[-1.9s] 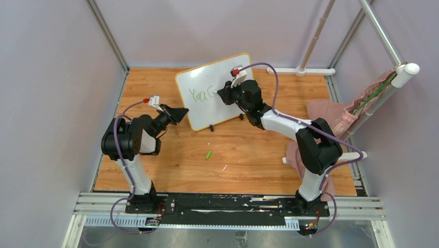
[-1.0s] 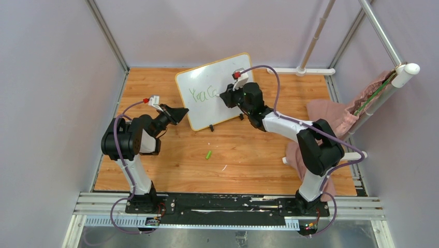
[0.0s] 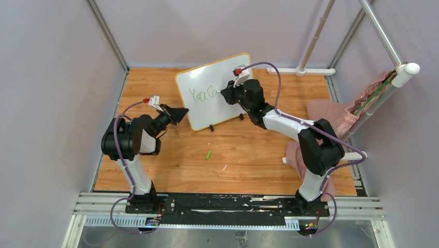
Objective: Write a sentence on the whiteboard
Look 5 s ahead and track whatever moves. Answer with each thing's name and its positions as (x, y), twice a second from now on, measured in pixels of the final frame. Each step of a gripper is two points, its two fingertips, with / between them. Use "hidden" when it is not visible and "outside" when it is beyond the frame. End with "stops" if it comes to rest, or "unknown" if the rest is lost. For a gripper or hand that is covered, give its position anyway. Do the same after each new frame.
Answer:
white marker with green tip: (224, 92) (225, 93) (225, 91) (225, 89) (226, 93) (226, 92) (226, 89) (228, 91) (231, 91) (234, 89) (237, 86)
robot's right gripper: (222, 91)/(224, 90) (223, 92)/(225, 91) (224, 88)/(226, 87) (224, 88)/(225, 87) (224, 92)/(226, 91) (224, 92)/(226, 91) (225, 88)/(227, 87) (227, 87)/(228, 87) (229, 92)/(231, 92) (235, 87)/(237, 87) (237, 83)/(238, 82)

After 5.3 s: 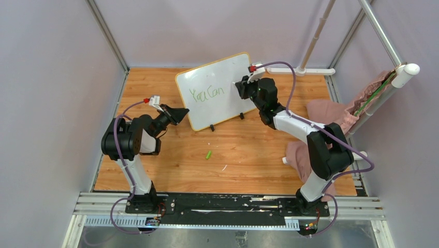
white marker with green tip: (238, 84) (236, 86) (235, 88) (234, 89) (231, 89) (231, 93) (233, 92) (234, 88) (234, 84) stops
robot's right gripper: (237, 83)/(238, 82) (234, 85)/(236, 85) (233, 88)/(235, 87) (232, 87)/(234, 86) (228, 87)/(230, 87) (229, 92)/(231, 91) (232, 92)/(233, 91) (233, 87)/(234, 87) (232, 83)/(234, 83) (230, 78)/(232, 77) (230, 80)/(232, 79)

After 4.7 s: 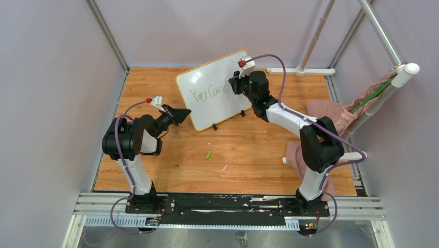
white marker with green tip: (232, 80) (232, 85) (234, 88) (237, 86) (236, 82) (235, 83) (236, 84) (238, 86) (239, 87) (238, 82) (237, 82)
robot's right gripper: (230, 79)/(232, 79) (231, 83)/(232, 82) (233, 88)/(235, 88) (235, 85)/(237, 85) (234, 81)/(236, 80) (234, 82)/(235, 82) (233, 84)/(235, 83) (234, 87)/(236, 86) (237, 86)/(239, 86) (237, 81)/(238, 81) (234, 81)/(236, 81)

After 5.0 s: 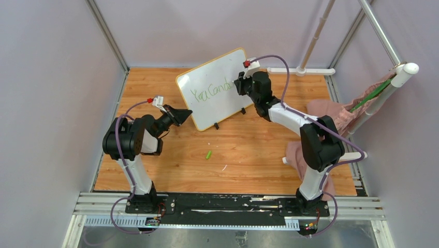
white marker with green tip: (237, 82) (234, 84) (236, 84) (225, 101) (216, 114) (215, 114) (215, 113) stops
robot's right gripper: (235, 81)/(236, 81) (232, 84)/(233, 83) (234, 83)/(235, 82) (222, 99)/(224, 98) (213, 114)/(214, 112) (213, 116)/(214, 115) (213, 115)/(214, 114) (212, 111)/(213, 110) stops

